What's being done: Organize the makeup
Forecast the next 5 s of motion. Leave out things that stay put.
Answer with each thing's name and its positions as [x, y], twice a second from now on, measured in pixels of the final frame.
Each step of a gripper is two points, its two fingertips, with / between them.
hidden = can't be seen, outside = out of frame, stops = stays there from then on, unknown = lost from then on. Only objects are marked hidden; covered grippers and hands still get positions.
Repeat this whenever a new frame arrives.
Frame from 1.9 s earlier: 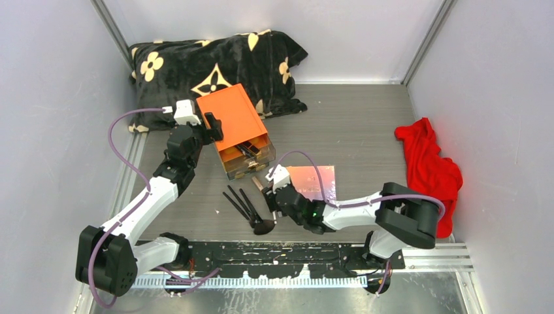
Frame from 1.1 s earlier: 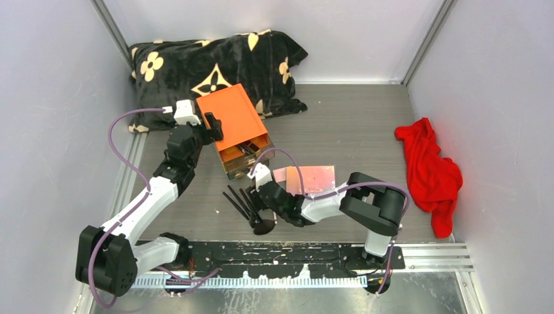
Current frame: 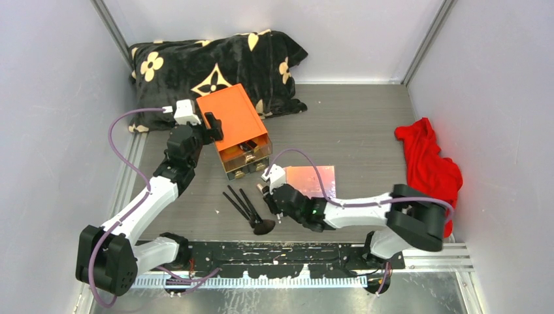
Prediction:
beige makeup tube: [263, 192] [255, 162] [249, 142] [247, 130] [251, 139] [256, 150] [258, 153] [260, 156] [260, 156] [256, 153] [254, 148]
robot's right gripper: [265, 197]/[270, 193] [256, 168]/[261, 164] [250, 147]/[255, 143] [248, 136]/[253, 133] [255, 143]/[260, 140] [253, 146]/[265, 138] [256, 141]/[270, 131] [271, 152]/[273, 150] [268, 161]/[270, 160] [259, 155]/[260, 154] [253, 147]/[255, 146]

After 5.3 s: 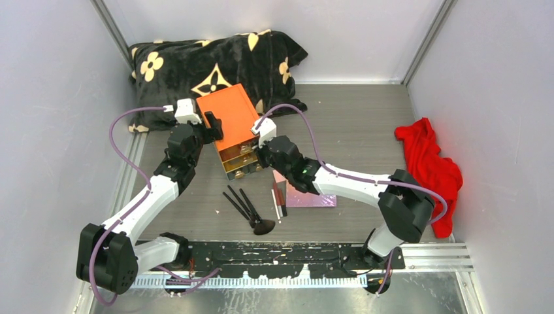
robot's right gripper: [254, 148]/[257, 146] [261, 162]/[272, 154] [251, 172]/[264, 163] [240, 168]/[252, 158] [242, 166]/[253, 158] [247, 167]/[255, 161] [258, 164]/[266, 160] [269, 161]/[284, 152] [264, 174]/[278, 164] [259, 170]/[271, 163] [254, 167]/[266, 161]

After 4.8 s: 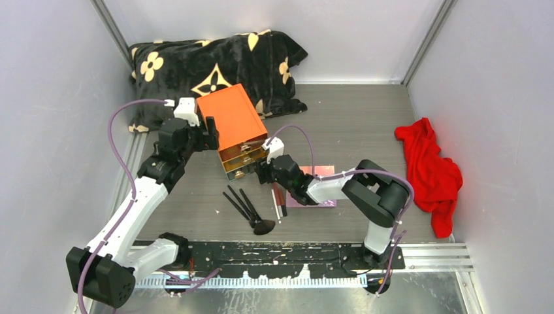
robot's left gripper: [190, 130]/[216, 130] [190, 130]/[216, 130] [189, 129]/[215, 129] [192, 122]/[218, 121] [198, 115]/[223, 112] [196, 115]/[220, 111] stops
robot's right gripper: [255, 169]/[267, 162] [251, 167]/[262, 162] [248, 163]/[260, 157] [256, 162]/[268, 155] [239, 161]/[250, 151] [234, 164]/[245, 155] [236, 161]/[255, 151] [238, 159]/[258, 146] [236, 155]/[253, 144] [235, 159]/[250, 149] [234, 158]/[246, 150]

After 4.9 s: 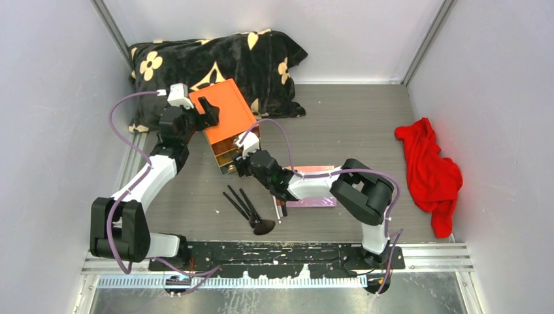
clear drawer with gold knobs: [236, 158] [236, 158] [237, 159] [240, 162] [243, 166] [247, 170] stops
robot's right gripper: [235, 158]/[246, 150] [235, 157]/[244, 151] [237, 160]/[245, 155] [241, 168]/[249, 163] [247, 178]/[255, 172] [251, 186]/[259, 179] [255, 190]/[264, 183] [259, 189]/[276, 176] [283, 181]/[305, 169] [310, 182]/[335, 176] [319, 179]/[341, 179]

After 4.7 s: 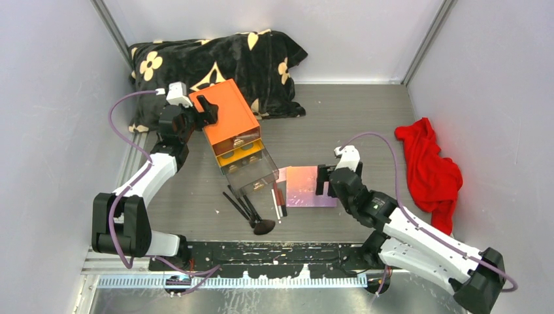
pink iridescent palette: [311, 186] [311, 186] [311, 186] [311, 186] [311, 186] [310, 186] [308, 185] [303, 179] [318, 175] [320, 161] [319, 143]
white makeup pencil: [276, 206] [276, 206] [276, 206] [276, 206] [276, 206] [276, 206] [274, 206] [258, 205] [264, 204] stops
red lip pencil with silver cap: [278, 200] [278, 200] [278, 200] [278, 200] [278, 200] [278, 200] [275, 200] [265, 200] [271, 200] [275, 199] [277, 199]
red lip gloss with black cap: [282, 202] [282, 202] [282, 202] [282, 202] [282, 202] [282, 202] [280, 202] [270, 202] [276, 202] [283, 202] [291, 202]
robot's right gripper: [318, 179]/[342, 177] [320, 181]/[341, 183] [322, 183]/[339, 186] [323, 185]/[338, 189] [323, 184]/[336, 189] [321, 185]/[332, 188] [320, 184]/[327, 187] [319, 177]/[321, 178] [330, 172]/[333, 172] [335, 157]/[337, 157] [336, 141]/[337, 141]

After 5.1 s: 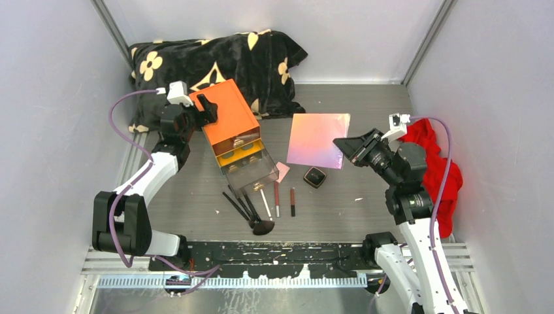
pink iridescent palette: [319, 141] [307, 130] [282, 132] [277, 140] [272, 142] [265, 143] [260, 156] [254, 151] [252, 156] [250, 167] hidden
red lip gloss with black cap: [293, 202] [300, 202] [308, 201] [313, 201] stops
robot's right gripper: [336, 139]/[337, 140] [325, 123]/[327, 124] [295, 128]/[297, 128] [290, 134]/[292, 133] [280, 145]/[282, 143] [270, 139]/[272, 136] [262, 151]/[263, 148] [254, 146]/[255, 142] [251, 150]/[252, 146] [244, 156]/[244, 153] [239, 163]/[239, 159]

